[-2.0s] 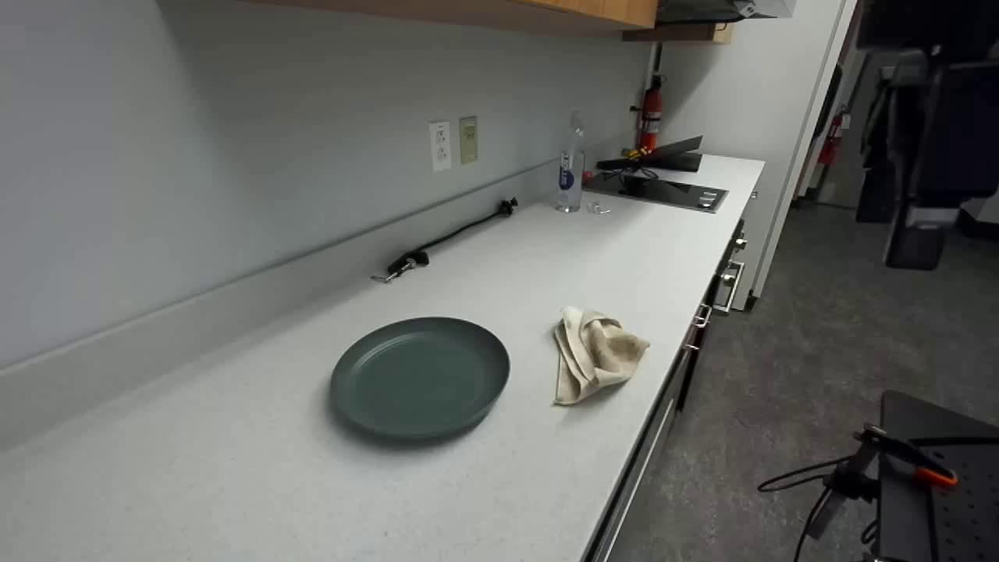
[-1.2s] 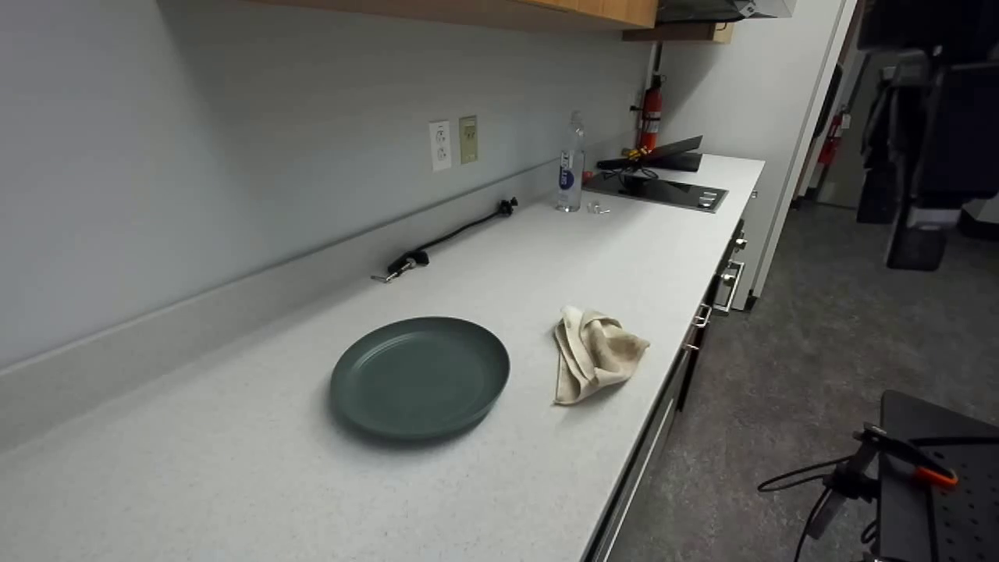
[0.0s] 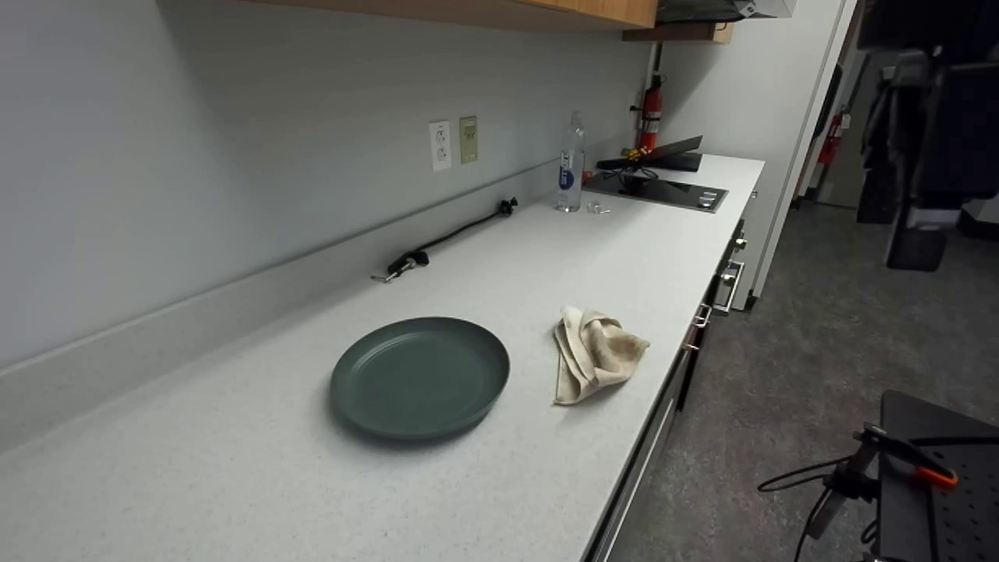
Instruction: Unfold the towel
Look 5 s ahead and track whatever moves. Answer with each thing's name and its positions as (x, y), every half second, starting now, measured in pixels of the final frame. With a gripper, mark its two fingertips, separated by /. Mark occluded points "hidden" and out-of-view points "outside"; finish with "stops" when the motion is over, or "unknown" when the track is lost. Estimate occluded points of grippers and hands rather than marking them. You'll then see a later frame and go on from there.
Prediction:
gripper: (873, 217)/(904, 260) (873, 218)/(904, 260) (863, 214)/(885, 250) (846, 219)/(859, 253) (831, 226)/(834, 263) (747, 229)/(715, 259) (739, 234)/(697, 256) (737, 241)/(693, 262) (692, 296)/(633, 301) (653, 307)/(594, 297) (646, 305)/(592, 286)

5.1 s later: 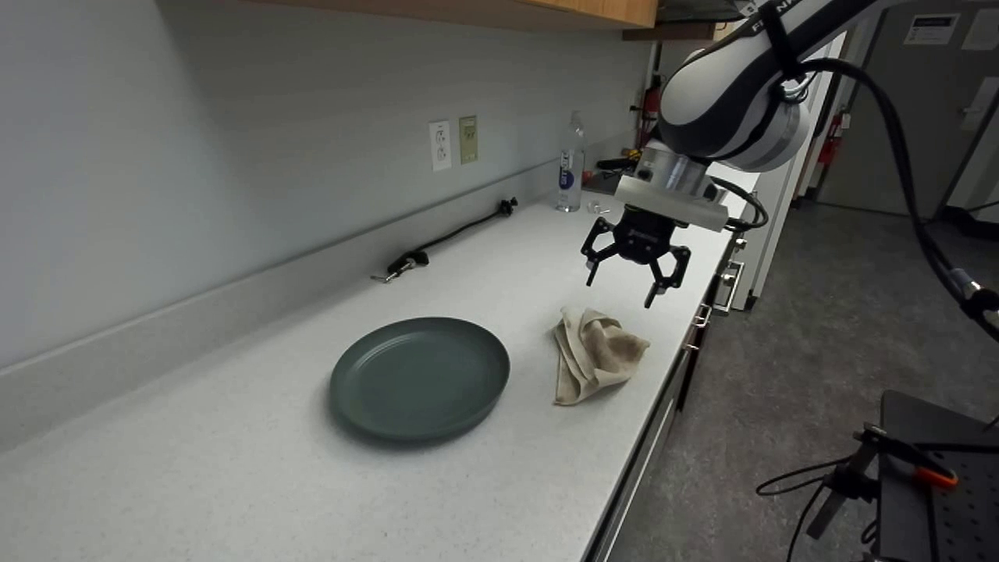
gripper: (645, 305)/(592, 286) (644, 307)/(591, 288) (635, 321)/(587, 299) (619, 316)/(576, 290) (612, 319)/(572, 291) (614, 321)/(575, 294) (616, 327)/(577, 299) (615, 329)/(577, 301) (608, 327)/(575, 301) (592, 317)/(572, 300) (579, 308)/(578, 307)

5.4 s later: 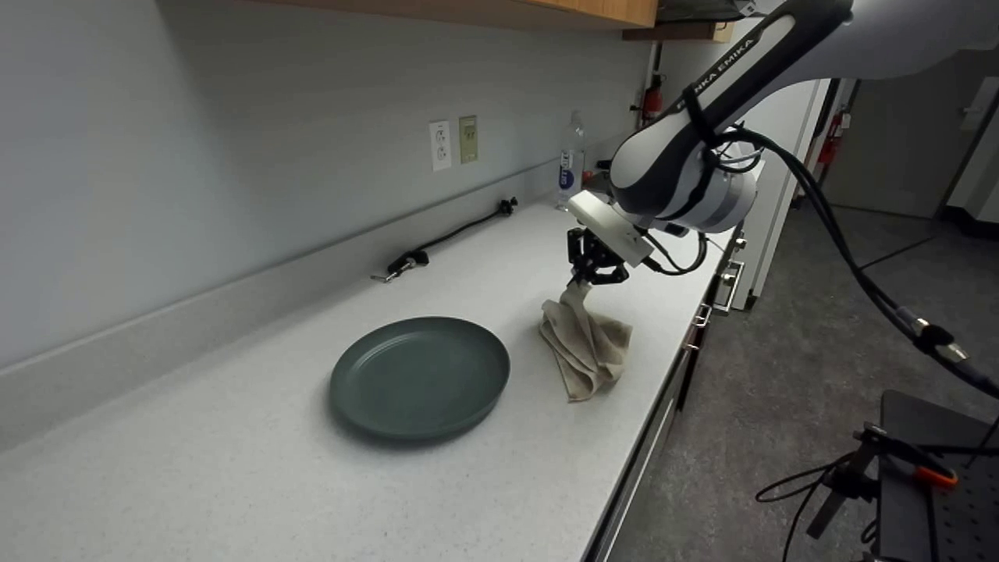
beige stained towel: (584, 343) (573, 295) (562, 247) (566, 229) (572, 236) (564, 239) (553, 240) (555, 253) (588, 292) (610, 310) (618, 315)
gripper: (572, 288)/(571, 287) (572, 214)/(571, 213) (584, 162)/(584, 161) (586, 146)/(585, 145) (592, 158)/(591, 157) (571, 147)/(571, 146) (557, 138)/(557, 137) (573, 162)/(572, 161) (638, 219)/(637, 218) (684, 285)/(683, 284) (711, 333)/(699, 326)

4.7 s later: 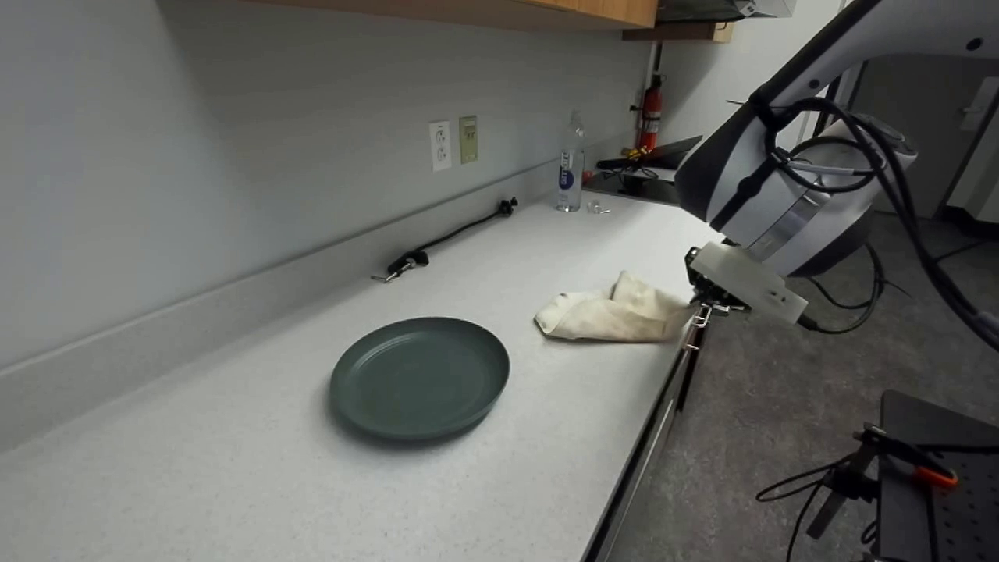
gripper: (695, 301)/(694, 301) (718, 349)/(695, 337) (739, 376)/(689, 354) (765, 374)/(707, 358) (742, 300)/(685, 285) (691, 280)/(641, 261) (655, 307)/(606, 286) (646, 310)/(600, 292) (635, 317)/(592, 300) (625, 328)/(583, 311) (608, 325)/(587, 316)

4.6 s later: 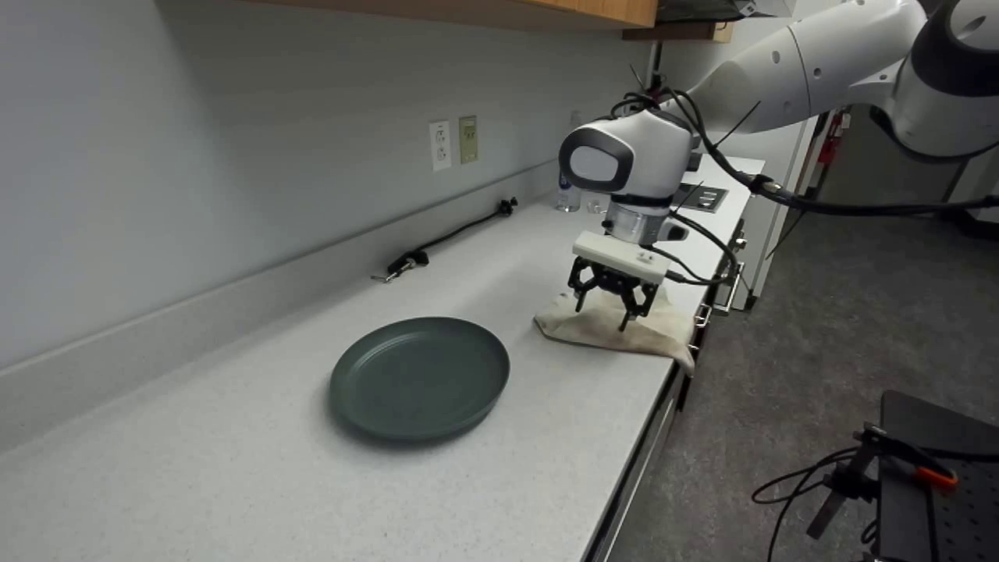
beige stained towel: (621, 320) (620, 321) (619, 322) (618, 322) (615, 331) (612, 339) (612, 341) (612, 342) (611, 344) stops
gripper: (623, 328)/(582, 312) (604, 324)/(589, 318) (589, 312)/(588, 312) (589, 312)/(588, 312) (599, 350)/(597, 350) (616, 364)/(579, 358) (635, 357)/(575, 348) (633, 355)/(598, 350) (612, 365)/(610, 365) (616, 384)/(615, 384) (631, 401)/(629, 401)

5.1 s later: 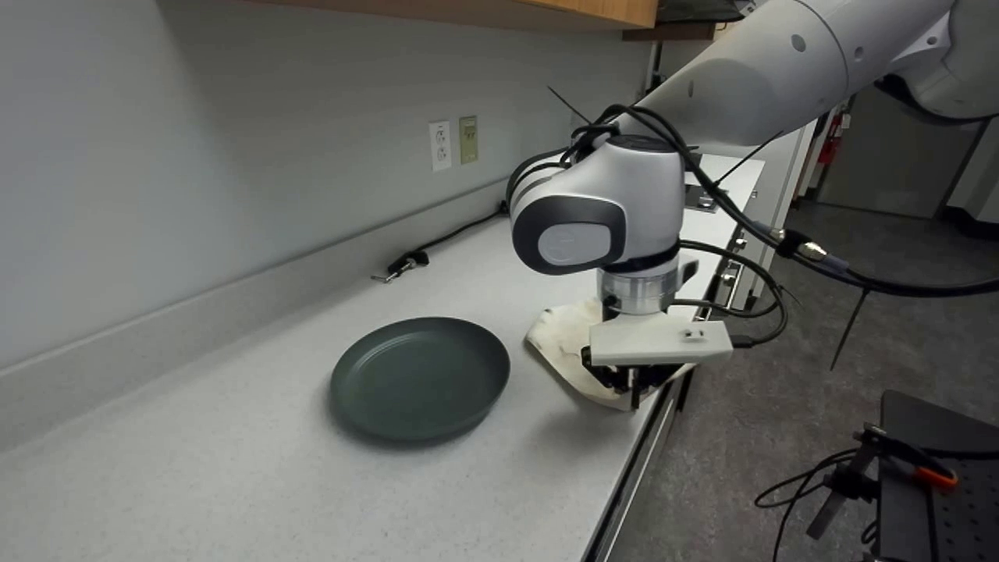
gripper: (634, 403)/(628, 403) (660, 406)/(616, 408) (671, 393)/(606, 397) (673, 349)/(614, 354) (658, 331)/(627, 331) (614, 326)/(613, 326) (592, 323)/(592, 323) (574, 334)/(574, 334) (564, 334)/(564, 334) (551, 320)/(551, 320) (540, 301)/(539, 301)

